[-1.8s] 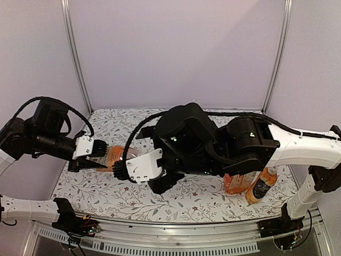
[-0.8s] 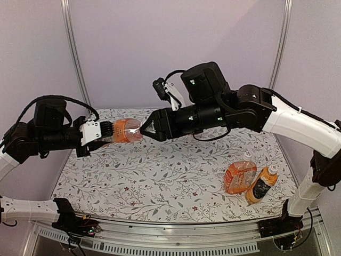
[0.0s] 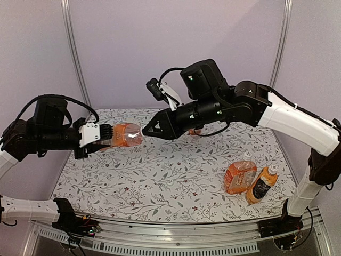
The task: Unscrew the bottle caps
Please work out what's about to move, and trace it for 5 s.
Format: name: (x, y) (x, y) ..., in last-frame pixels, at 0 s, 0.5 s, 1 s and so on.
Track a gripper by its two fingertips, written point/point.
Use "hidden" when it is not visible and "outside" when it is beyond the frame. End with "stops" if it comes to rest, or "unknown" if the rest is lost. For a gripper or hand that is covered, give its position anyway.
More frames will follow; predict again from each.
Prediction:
orange-labeled clear bottle: (120, 135) (120, 147) (121, 156) (123, 156) (120, 160) (115, 163) (114, 163) (115, 161) (118, 157) (121, 150) (122, 141)
white bottle cap: (145, 131) (146, 146) (149, 157) (152, 156) (149, 160) (146, 163) (145, 163) (146, 160) (149, 156) (151, 146) (151, 136)
robot's left gripper: (109, 135)/(110, 145) (109, 153)/(107, 164) (111, 151)/(109, 162) (114, 151)/(112, 161) (111, 155)/(109, 165) (107, 160)/(105, 170) (106, 159)/(104, 170) (107, 157)/(105, 167) (109, 155)/(107, 165) (110, 147)/(109, 157) (112, 137)/(113, 147)
robot's right gripper: (144, 132)/(147, 130) (147, 160)/(145, 152) (151, 156)/(147, 150) (154, 157)/(151, 150) (152, 159)/(148, 152) (148, 163)/(143, 158) (147, 163)/(142, 158) (146, 162)/(139, 153) (150, 166)/(134, 139) (148, 155)/(150, 112) (147, 125)/(172, 119)

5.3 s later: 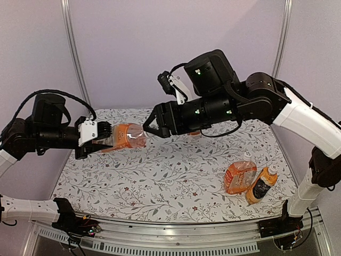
orange-labeled clear bottle: (123, 137) (122, 138) (120, 145) (113, 139) (107, 127) (108, 132) (111, 143) (109, 151) (133, 142) (206, 112) (219, 109)
white bottle cap: (150, 132) (150, 132) (148, 134) hidden hidden hidden (173, 195) stops
robot's left gripper: (112, 135)/(112, 145) (111, 134)/(112, 144) (110, 148)/(109, 158) (103, 134)/(106, 144) (97, 130)/(100, 138) (98, 131)/(101, 139) (102, 146)/(102, 155) (100, 151)/(99, 161) (101, 142)/(99, 170) (93, 143)/(105, 158) (89, 147)/(103, 156)
robot's right gripper: (143, 126)/(161, 124) (147, 129)/(152, 128) (152, 154)/(154, 148) (170, 147)/(171, 141) (172, 197)/(174, 193) (167, 204)/(176, 189) (148, 174)/(157, 151) (115, 137)/(119, 119) (116, 133)/(118, 126) (212, 90)/(219, 89) (217, 94)/(222, 94)

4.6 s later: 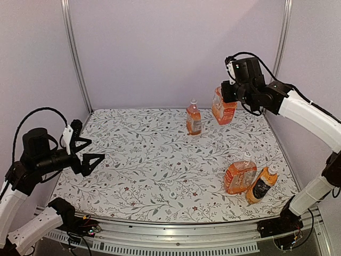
orange-labeled clear bottle: (224, 105) (218, 111) (212, 117) stops
orange-labeled clear bottle: (240, 176) (240, 176) (240, 176) (240, 176) (240, 176) (240, 176) (240, 176) (240, 176) (234, 171) (165, 145) (120, 139)
white bottle cap: (247, 156) (247, 156) (247, 156) (247, 156) (247, 156) (247, 156) hidden hidden hidden (180, 121) (146, 121)
robot's left gripper: (92, 142)/(104, 156) (88, 146)/(102, 155) (87, 144)/(101, 153) (87, 144)/(101, 153) (87, 144)/(101, 153) (86, 143)/(100, 153) (85, 143)/(99, 153) (85, 144)/(99, 153) (85, 144)/(99, 153) (86, 139)/(98, 151) (107, 125)/(113, 152)
robot's right gripper: (224, 88)/(230, 87) (215, 100)/(220, 99) (211, 101)/(216, 101) (208, 102)/(219, 101) (207, 102)/(224, 99) (233, 103)/(254, 101) (242, 151)/(259, 147) (245, 159)/(257, 156) (244, 160)/(249, 158) (195, 133)/(201, 131) (132, 128)/(137, 128)

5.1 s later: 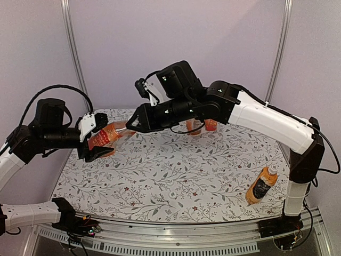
orange-labeled clear bottle: (109, 138) (107, 134) (105, 128) (105, 129) (106, 131) (106, 155) (106, 157) (104, 130) (102, 124) (102, 124) (100, 148)
white bottle cap: (135, 122) (133, 116) (131, 117) (131, 119) (131, 121) (133, 145) (135, 146) (129, 115) (126, 110) (127, 112) (127, 141)
robot's left gripper: (108, 127)/(113, 149) (106, 128)/(108, 138) (103, 125)/(104, 135) (103, 127)/(104, 137) (104, 128)/(105, 138) (106, 150)/(103, 161) (105, 152)/(103, 163) (102, 127)/(104, 136) (100, 121)/(103, 131) (100, 122)/(103, 132) (102, 146)/(102, 156)
robot's right gripper: (127, 126)/(132, 126) (124, 124)/(140, 122) (125, 114)/(137, 114) (126, 118)/(134, 119) (128, 121)/(131, 122) (130, 150)/(130, 142) (139, 172)/(129, 140) (134, 109)/(151, 99) (125, 110)/(136, 113) (124, 111)/(130, 113) (127, 146)/(129, 141)

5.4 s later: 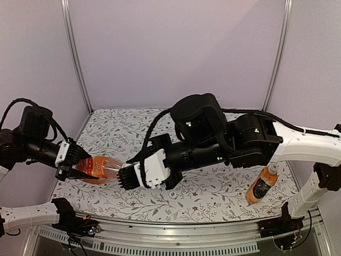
orange-labeled clear bottle: (99, 170) (103, 152) (103, 139) (104, 136) (104, 140) (103, 166) (104, 160) (102, 138) (101, 133) (100, 131) (99, 137)
white bottle cap: (128, 167) (130, 144) (130, 128) (129, 125) (129, 129) hidden (139, 167) hidden hidden hidden (186, 188)
robot's left gripper: (102, 165)/(99, 176) (103, 149)/(103, 159) (103, 134)/(104, 143) (103, 133)/(104, 143) (103, 138)/(104, 148) (103, 162)/(101, 173) (100, 163)/(99, 173) (98, 132)/(101, 141) (98, 129)/(101, 137) (98, 126)/(101, 135) (95, 130)/(96, 140)
robot's right gripper: (130, 175)/(126, 165) (132, 159)/(136, 120) (123, 121)/(136, 122) (125, 123)/(132, 125) (127, 132)/(130, 131) (133, 171)/(132, 163) (144, 164)/(141, 157) (171, 161)/(173, 156) (185, 189)/(188, 185) (184, 194)/(192, 183) (157, 155)/(169, 133)

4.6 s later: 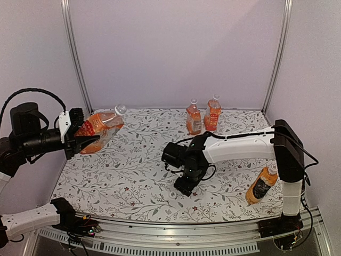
orange-labeled clear bottle: (100, 131) (99, 140) (100, 144) (99, 145) (100, 145) (139, 127) (214, 120) (225, 123) (233, 126) (236, 127) (236, 127)
robot's left gripper: (97, 126)/(100, 135) (94, 134)/(94, 145) (95, 138)/(94, 149) (95, 139)/(94, 150) (95, 138)/(94, 151) (92, 123)/(98, 152) (74, 125)/(93, 136) (72, 137)/(92, 144) (67, 141)/(87, 144) (69, 140)/(88, 144) (69, 140)/(89, 144)
robot's right gripper: (183, 192)/(193, 179) (146, 138)/(155, 108) (106, 134)/(107, 109) (106, 130)/(108, 112) (107, 133)/(108, 122) (137, 112)/(143, 106) (211, 102)/(218, 100) (228, 108)/(234, 107) (235, 111)/(241, 111) (231, 112)/(242, 112) (228, 114)/(247, 113)

